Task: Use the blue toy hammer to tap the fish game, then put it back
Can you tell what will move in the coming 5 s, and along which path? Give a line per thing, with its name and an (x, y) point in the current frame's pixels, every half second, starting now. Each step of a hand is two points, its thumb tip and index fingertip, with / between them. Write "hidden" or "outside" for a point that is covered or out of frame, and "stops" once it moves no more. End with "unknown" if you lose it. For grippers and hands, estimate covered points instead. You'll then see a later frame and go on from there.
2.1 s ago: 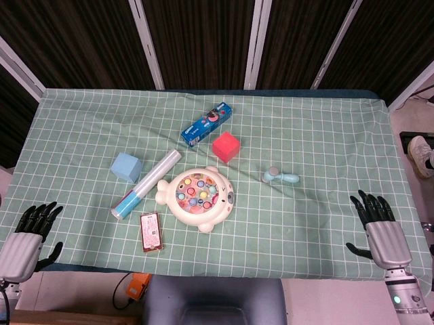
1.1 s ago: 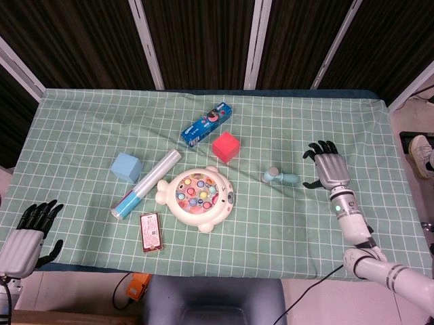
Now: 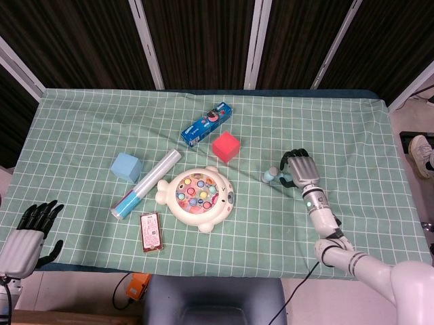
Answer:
light blue toy hammer: (279, 176) (279, 176) (279, 176) (279, 176) (279, 176) (278, 175) (278, 175) (274, 175) (247, 179) (211, 192) (202, 194)
left robot hand: (61, 240)/(64, 205) (60, 241)/(63, 205) (60, 242)/(63, 206) (61, 242)/(64, 206) (61, 242)/(64, 207) (60, 242)/(63, 207) (59, 242)/(62, 206) (58, 241)/(60, 206) (56, 241)/(57, 205) (52, 242)/(53, 205) (51, 242)/(51, 206)
right robot hand: (281, 178)/(281, 170) (278, 179)/(280, 171) (277, 179)/(279, 171) (277, 179)/(279, 172) (276, 179)/(279, 172) (276, 179)/(279, 172) (274, 179)/(278, 172) (270, 178)/(274, 171) (245, 183)/(246, 173) (210, 198)/(206, 186) (201, 200)/(197, 189)

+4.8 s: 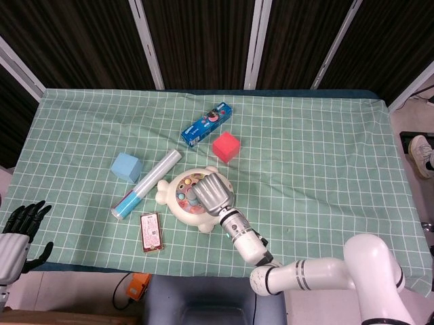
light blue toy hammer: (201, 194) (203, 193) (210, 189) (216, 183) (219, 182) (236, 173) (277, 169) (289, 174) (284, 179) (285, 182) (288, 183)
left robot hand: (51, 242)/(51, 206) (51, 242)/(51, 205) (51, 242)/(52, 205) (51, 242)/(52, 206) (53, 242)/(53, 205) (53, 242)/(53, 206) (57, 242)/(59, 206) (60, 241)/(62, 206) stops
right robot hand: (201, 201)/(196, 190) (202, 199)/(198, 187) (209, 195)/(205, 183) (215, 189)/(210, 176) (218, 189)/(214, 176) (235, 178)/(232, 166) (276, 173)/(274, 162) (286, 178)/(286, 167) (280, 183)/(282, 172) (282, 187)/(283, 177) (285, 189)/(287, 179)

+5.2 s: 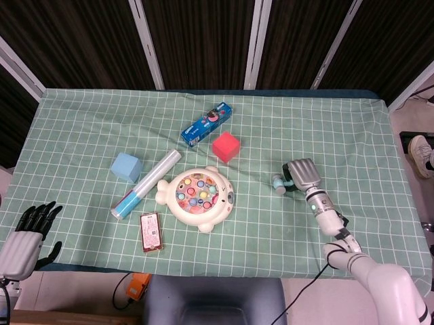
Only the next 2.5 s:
light blue toy hammer: (289, 183) (292, 180) (292, 175) stops
right robot hand: (285, 188)/(288, 179) (288, 187)/(285, 170) (287, 180)/(290, 166) (287, 179)/(289, 167) (292, 179)/(291, 158) (327, 236)/(330, 192)

